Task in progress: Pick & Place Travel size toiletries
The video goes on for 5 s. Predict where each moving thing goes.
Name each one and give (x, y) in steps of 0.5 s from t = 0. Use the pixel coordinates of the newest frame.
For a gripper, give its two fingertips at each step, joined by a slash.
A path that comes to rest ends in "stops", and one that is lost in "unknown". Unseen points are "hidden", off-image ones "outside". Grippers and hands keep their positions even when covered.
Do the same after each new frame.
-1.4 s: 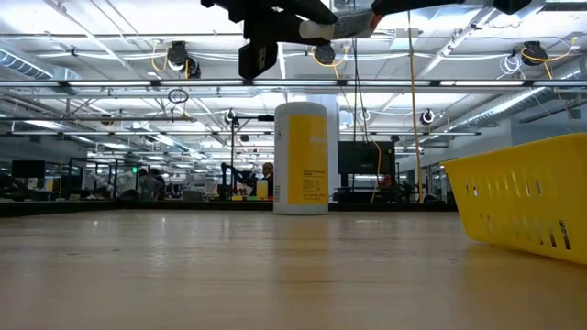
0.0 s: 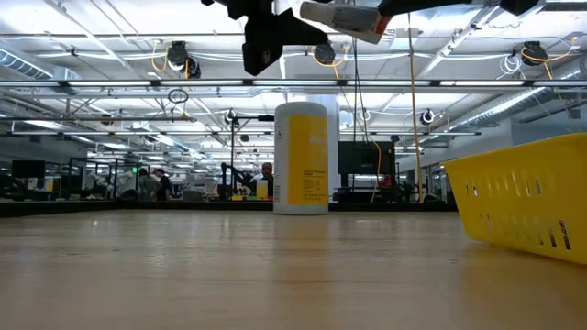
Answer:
small white toothpaste tube: (345, 20) (422, 56) (498, 92) (559, 120) hidden hidden hidden hidden hidden hidden hidden
robot's left gripper: (328, 38)/(332, 3) (312, 68)/(318, 18) (312, 68)/(318, 19) (320, 60)/(327, 9) (324, 65)/(335, 35) (260, 34)/(260, 8) (207, 74)/(207, 53) (188, 97)/(185, 78) (161, 123)/(158, 107) (151, 134)/(146, 116) (151, 134)/(146, 115)
robot's right gripper: (377, 29)/(377, 29) (434, 43)/(434, 43) outside outside (536, 95)/(520, 94) (480, 36)/(473, 41) (447, 31)/(446, 32) (436, 81)/(436, 81) (452, 97)/(452, 97) (455, 101)/(455, 101) (454, 104)/(454, 104)

